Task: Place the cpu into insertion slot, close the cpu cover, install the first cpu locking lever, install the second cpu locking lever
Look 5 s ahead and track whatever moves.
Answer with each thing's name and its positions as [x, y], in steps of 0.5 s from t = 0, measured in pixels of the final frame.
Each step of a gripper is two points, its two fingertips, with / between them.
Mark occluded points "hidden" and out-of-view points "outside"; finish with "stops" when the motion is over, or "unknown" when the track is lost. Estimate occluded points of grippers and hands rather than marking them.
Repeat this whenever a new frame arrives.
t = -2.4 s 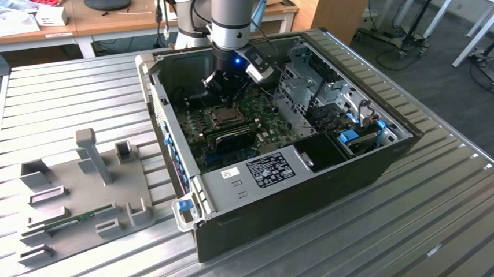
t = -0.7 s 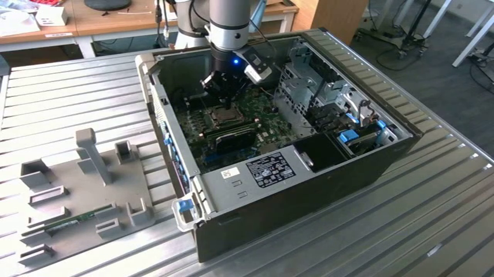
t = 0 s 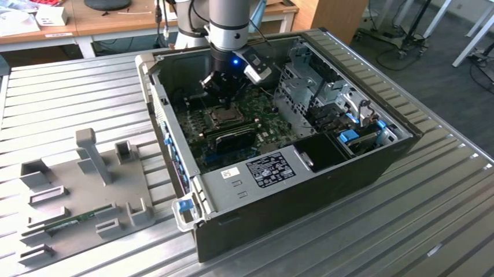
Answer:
gripper: [227, 107]/[227, 107] [224, 108]/[224, 108] [222, 109]/[222, 109] [220, 110]/[220, 110] [218, 111]/[218, 111] [217, 112]/[217, 112] [217, 112]/[217, 112] stops

